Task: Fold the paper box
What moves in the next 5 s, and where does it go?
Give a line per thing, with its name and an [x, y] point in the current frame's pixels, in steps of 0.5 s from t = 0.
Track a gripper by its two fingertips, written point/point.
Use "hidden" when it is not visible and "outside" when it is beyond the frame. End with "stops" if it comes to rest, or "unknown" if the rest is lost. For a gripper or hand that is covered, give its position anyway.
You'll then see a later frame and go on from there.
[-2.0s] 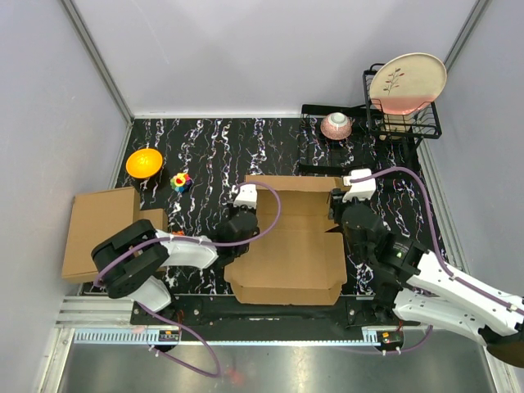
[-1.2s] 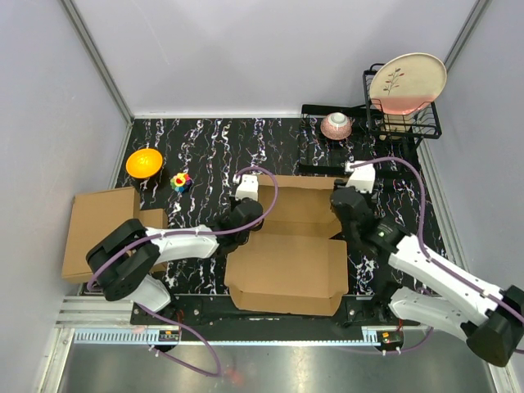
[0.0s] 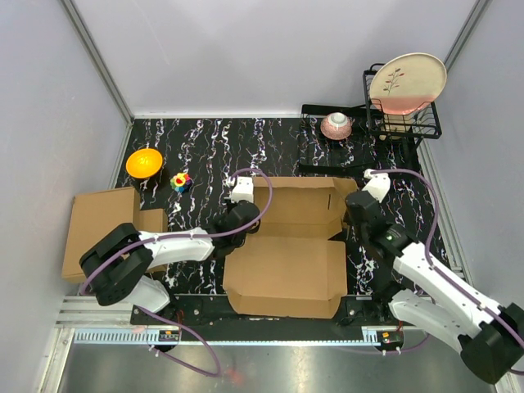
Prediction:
brown cardboard box with hinged lid: [288, 247] [291, 245] [290, 245] [290, 246] [290, 246] [290, 246] [290, 247] [291, 248] [292, 250] [294, 257] [298, 267]
robot's left gripper: [246, 205]/[246, 205] [247, 204]/[247, 204] [246, 203]/[247, 203] [248, 203]/[249, 203] [248, 203]/[249, 203] [250, 203]/[250, 203] [250, 203]/[250, 203] [252, 204]/[252, 204] [252, 206]/[252, 206] [253, 205]/[253, 205] [252, 234]/[261, 238]
robot's right gripper: [353, 205]/[353, 205] [341, 209]/[341, 209] [318, 205]/[326, 206] [320, 211]/[337, 212] [344, 206]/[361, 208] [340, 215]/[358, 218] [325, 211]/[345, 215] [327, 207]/[338, 209] [336, 206]/[337, 207] [338, 209]/[339, 209] [322, 231]/[345, 230]

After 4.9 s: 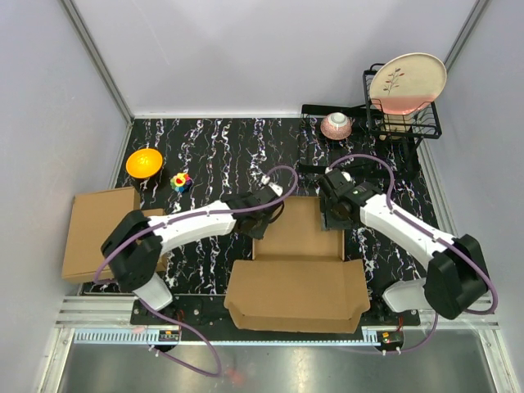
brown cardboard box with hinged lid: [297, 269] [299, 259] [300, 249] [301, 239] [301, 238] [300, 238] [294, 237] stops
robot's left gripper: [252, 229]/[258, 232] [256, 226]/[269, 233] [252, 211]/[266, 218] [234, 195]/[255, 204] [238, 188]/[256, 216] [271, 209]/[287, 238] [273, 264]/[272, 283] [268, 265]/[270, 291] [221, 198]/[248, 216] [240, 195]/[262, 202] [251, 210]/[267, 220]
robot's right gripper: [326, 229]/[343, 228] [317, 211]/[347, 210] [320, 204]/[349, 202] [307, 199]/[335, 194] [304, 202]/[331, 196] [304, 212]/[331, 205] [306, 212]/[333, 206] [308, 207]/[336, 201] [311, 203]/[339, 197] [316, 209]/[344, 203] [315, 209]/[343, 203]

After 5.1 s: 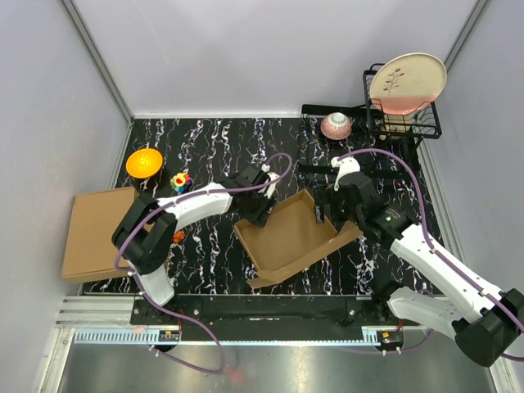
brown cardboard box with hinged lid: [294, 238] [302, 220] [289, 188] [261, 179] [255, 197] [259, 194] [262, 183] [267, 173] [259, 180] [258, 179] [266, 166]
robot's left gripper: [251, 216]/[264, 224] [257, 218]/[257, 218] [244, 209]/[244, 209] [237, 231]/[237, 230] [249, 234]/[252, 231] [250, 225]/[254, 223] [255, 214]/[260, 211] [235, 217]/[240, 214] [196, 198]/[204, 193] [182, 201]/[190, 196] [185, 202]/[194, 197]
robot's right gripper: [315, 209]/[343, 203] [315, 202]/[344, 196] [323, 183]/[354, 179] [323, 183]/[354, 180] [321, 193]/[351, 189] [308, 230]/[332, 224] [299, 206]/[326, 202] [310, 169]/[338, 173] [284, 184]/[311, 176] [252, 224]/[275, 210] [262, 163]/[290, 156]

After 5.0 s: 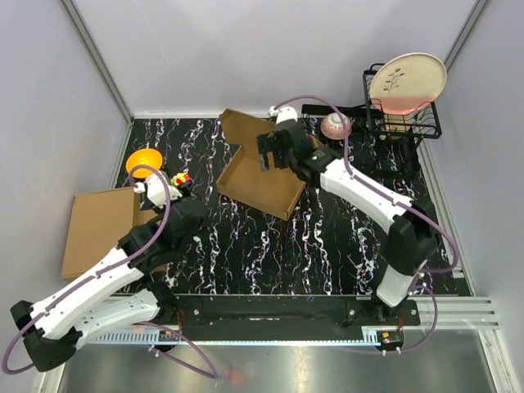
brown cardboard box with hinged lid: [266, 165] [267, 156] [270, 159] [264, 169] [258, 180] [253, 189] [251, 193] [250, 193] [250, 191] [250, 192] [248, 187]
robot's left gripper: [183, 203]/[197, 195] [192, 189]/[213, 179] [230, 178]/[242, 174] [251, 193]/[259, 192] [268, 210]/[276, 209] [254, 215]/[264, 215] [262, 229]/[271, 231] [256, 245]/[265, 249] [239, 227]/[254, 232] [172, 204]/[187, 196] [173, 195]/[185, 186]
robot's right gripper: [265, 158]/[293, 152] [277, 149]/[304, 146] [273, 174]/[298, 170] [277, 172]/[304, 168] [286, 176]/[313, 172] [280, 171]/[307, 167] [284, 169]/[311, 166] [275, 162]/[302, 160] [273, 157]/[300, 156] [276, 164]/[303, 162] [277, 168]/[304, 166]

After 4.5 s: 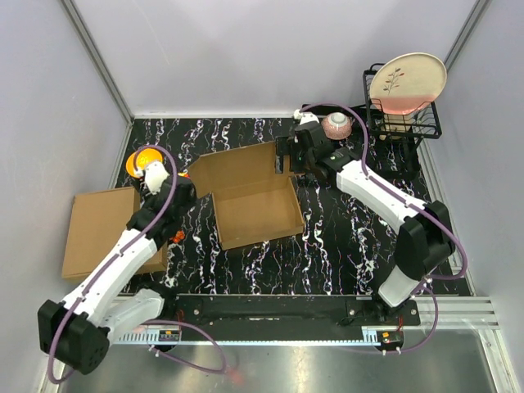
brown cardboard box with hinged lid: [250, 192] [248, 187] [246, 181] [246, 167] [248, 173] [255, 186] [256, 192] [248, 184] [243, 181] [240, 177] [238, 173]
multicoloured flower toy: [181, 182] [181, 182] [181, 182] hidden hidden hidden [158, 167] [160, 165] [166, 166] [175, 146] [191, 134]
robot's left gripper: [168, 204]/[183, 196] [174, 193]/[186, 184] [174, 189]/[185, 179] [178, 188]/[184, 183] [177, 186]/[177, 186] [169, 185]/[169, 185] [158, 178]/[158, 178] [160, 177]/[160, 177] [164, 178]/[164, 178] [148, 155]/[148, 155] [192, 145]/[192, 145]
robot's right gripper: [277, 165]/[304, 163] [277, 168]/[304, 166] [276, 170]/[302, 168] [277, 173]/[303, 171] [283, 188]/[309, 186] [285, 192]/[311, 190] [287, 195]/[313, 191] [286, 193]/[311, 189] [244, 144]/[270, 140] [242, 165]/[266, 161] [235, 142]/[260, 137]

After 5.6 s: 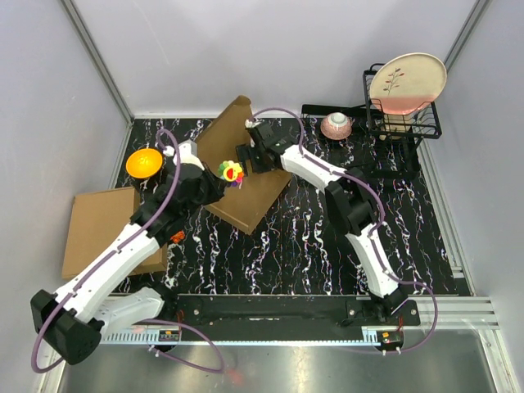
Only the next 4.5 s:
brown cardboard box with hinged lid: [241, 168] [241, 167] [236, 164] [236, 165] [236, 165] [236, 165] [236, 163] [229, 155] [226, 153] [225, 152]
multicoloured flower toy: [231, 173] [241, 189] hidden [223, 186] [223, 186] [223, 186] [223, 186] hidden hidden [219, 176]
robot's left gripper: [225, 181]/[225, 181] [235, 194]/[237, 194] [231, 193]/[242, 190] [202, 180]/[220, 174] [180, 196]/[206, 183] [161, 177]/[182, 158] [159, 183]/[179, 164] [159, 186]/[181, 168] [167, 194]/[188, 179] [166, 192]/[189, 177]
robot's right gripper: [244, 173]/[267, 168] [260, 160]/[285, 157] [269, 166]/[295, 163] [280, 156]/[307, 153] [293, 135]/[314, 144] [278, 187]/[298, 192] [258, 157]/[281, 158] [264, 160]/[287, 157] [259, 157]/[282, 156] [250, 133]/[266, 140]

